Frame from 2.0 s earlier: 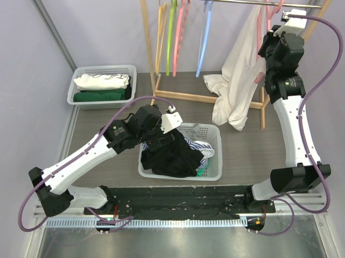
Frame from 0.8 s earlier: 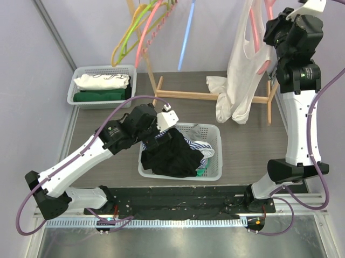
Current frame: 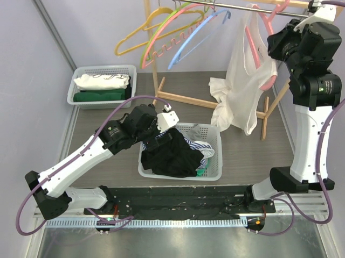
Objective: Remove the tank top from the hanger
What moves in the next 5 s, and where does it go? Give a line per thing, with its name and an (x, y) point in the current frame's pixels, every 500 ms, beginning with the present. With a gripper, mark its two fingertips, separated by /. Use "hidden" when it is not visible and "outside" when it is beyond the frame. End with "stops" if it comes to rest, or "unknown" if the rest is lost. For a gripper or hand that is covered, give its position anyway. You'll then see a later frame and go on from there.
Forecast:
white tank top: (244, 80) (239, 89) (255, 98) (231, 96) (205, 78) (223, 61) (219, 77) (198, 100) (187, 131) (186, 141) (186, 147)
thick pink plastic hanger: (261, 43) (250, 60) (284, 59) (287, 42) (284, 14) (299, 4) (260, 17) (209, 59) (196, 108) (190, 122) (188, 131)
robot's left gripper: (147, 120)/(158, 139) (146, 119)/(157, 139) (145, 121)/(156, 140) (141, 121)/(153, 139) (139, 121)/(151, 139) (131, 116)/(146, 132) (100, 110)/(122, 119) (95, 111)/(118, 125) (107, 99)/(129, 118) (95, 100)/(117, 126) (149, 92)/(157, 117)
robot's right gripper: (271, 39)/(272, 39) (260, 62)/(261, 62) (312, 96)/(314, 95) (339, 69)/(341, 67) (328, 3)/(330, 1) outside (284, 8)/(286, 7) (238, 70)/(239, 69) (229, 112)/(229, 110) (216, 118)/(216, 116) (211, 125)/(211, 124)

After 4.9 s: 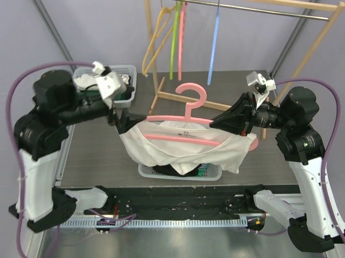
white tank top: (187, 147) (184, 149) (186, 149) (183, 148) (179, 147) (177, 143) (175, 139) (174, 136) (173, 137) stops
thick pink plastic hanger: (189, 128) (185, 141) (188, 129) (183, 128) (178, 128) (173, 123) (168, 117) (163, 112) (162, 113) (162, 115) (162, 117)
robot's left gripper: (135, 90)/(147, 116) (156, 108)/(157, 135) (152, 112)/(155, 139) (161, 111)/(164, 129) (167, 126)/(167, 128) (164, 122)/(164, 124) (155, 110)/(155, 112) (154, 111)/(155, 113) (154, 113)/(155, 115) (155, 116)/(155, 118) (153, 117)/(154, 119)
robot's right gripper: (211, 123)/(211, 122) (209, 131)/(209, 130) (204, 123)/(204, 122) (204, 121)/(204, 120) (197, 119)/(197, 118) (197, 118)/(199, 110) (224, 114)/(239, 100) (215, 114)/(228, 108) (215, 106)/(215, 106) (242, 103)/(242, 103) (213, 120)/(225, 114)

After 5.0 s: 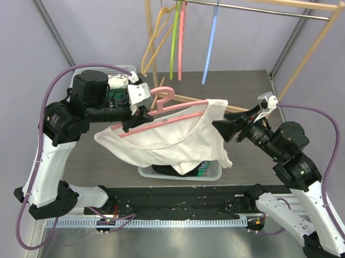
white tank top: (171, 139) (171, 139) (172, 139) (172, 139) (175, 138) (182, 139) (177, 143) (173, 145) stops
thick pink plastic hanger: (162, 117) (162, 117) (162, 117) (162, 117) (161, 118) (157, 122) (165, 115) (165, 116) (177, 125) (183, 130) (189, 129)
robot's left gripper: (153, 117)/(154, 119) (154, 117)/(154, 119) (154, 117)/(154, 119) (154, 117)/(154, 119) (153, 118)/(154, 120) (148, 123)/(148, 125) (157, 115)/(157, 117) (157, 116)/(157, 118) (168, 125)/(167, 127) (175, 128)/(174, 130) (170, 122)/(170, 133)
robot's right gripper: (213, 121)/(224, 114) (210, 121)/(222, 115) (216, 123)/(228, 117) (214, 120)/(214, 120) (231, 110)/(231, 110) (246, 109)/(246, 109) (217, 118)/(217, 118) (218, 129)/(230, 115) (218, 132)/(225, 113) (209, 134)/(213, 121) (211, 131)/(212, 130)

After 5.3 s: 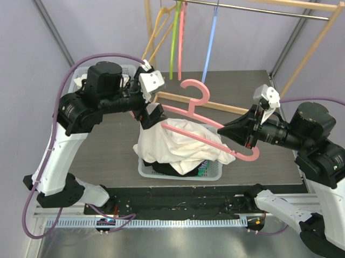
white tank top: (176, 144) (176, 142) (176, 141) (176, 139) (179, 140) (182, 144) (182, 144) (182, 144) (184, 147) (185, 153) (183, 153)
thick pink plastic hanger: (193, 124) (195, 121) (193, 119) (194, 120) (235, 119) (297, 113) (269, 98) (265, 88) (267, 87) (267, 82) (258, 70)
robot's left gripper: (157, 93)/(167, 117) (131, 98)/(149, 118) (143, 101)/(156, 115) (150, 103)/(150, 103) (131, 91)/(132, 92) (162, 111)/(164, 113) (155, 130)/(166, 147) (155, 141)/(164, 158) (169, 140)/(169, 140) (169, 156)/(169, 157) (170, 135)/(171, 137)
robot's right gripper: (219, 128)/(219, 127) (218, 125)/(218, 124) (216, 123)/(216, 122) (216, 123)/(216, 122) (243, 134)/(244, 133) (314, 141)/(316, 140) (278, 107)/(279, 107) (272, 95)/(274, 95) (273, 95)/(274, 95) (274, 93)/(276, 93) (265, 76)/(267, 76)

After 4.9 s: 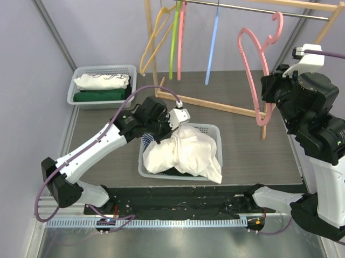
thick pink plastic hanger: (259, 73) (252, 57) (261, 46) (257, 42) (255, 41) (250, 40) (260, 40) (254, 40) (253, 40) (256, 40) (252, 40)
robot's left gripper: (170, 136)/(170, 137) (161, 141)/(168, 158) (163, 126)/(171, 146) (153, 115)/(163, 138) (150, 115)/(161, 137) (149, 115)/(160, 136) (140, 116)/(154, 135) (128, 125)/(143, 139) (132, 103)/(149, 111) (146, 82)/(161, 87) (154, 68)/(162, 70)
robot's right gripper: (266, 78)/(267, 79) (257, 62)/(258, 62) (263, 50)/(265, 50) (262, 42)/(263, 43) (261, 43)/(262, 43) (255, 45)/(256, 45) (248, 64)/(271, 70) (260, 105)/(282, 115) (263, 112)/(283, 125) (265, 105)/(282, 119) (271, 102)/(284, 117)

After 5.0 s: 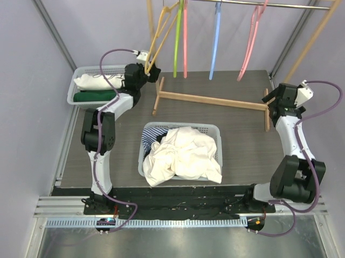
thick pink plastic hanger: (251, 40) (254, 40) (254, 40) (250, 40) (254, 40) (248, 41) (242, 41) stops
wooden clothes rack: (229, 56) (227, 56) (227, 56) (227, 56) (226, 56) (221, 56) (215, 56) stops
robot's left gripper: (156, 69)/(160, 70) (148, 74)/(153, 75) (138, 73)/(153, 77) (150, 70)/(163, 74) (154, 69)/(156, 69) (149, 74)/(152, 74) (142, 78)/(147, 79) (137, 82)/(153, 87) (121, 95)/(140, 101) (109, 112)/(130, 116) (131, 128)/(146, 134)
robot's right gripper: (271, 101)/(284, 116) (271, 89)/(282, 100) (266, 88)/(275, 98) (265, 87)/(274, 96) (265, 88)/(271, 94) (264, 81)/(269, 86) (256, 80)/(262, 86) (242, 74)/(254, 81) (241, 91)/(260, 98) (237, 115)/(256, 120) (213, 139)/(227, 137)

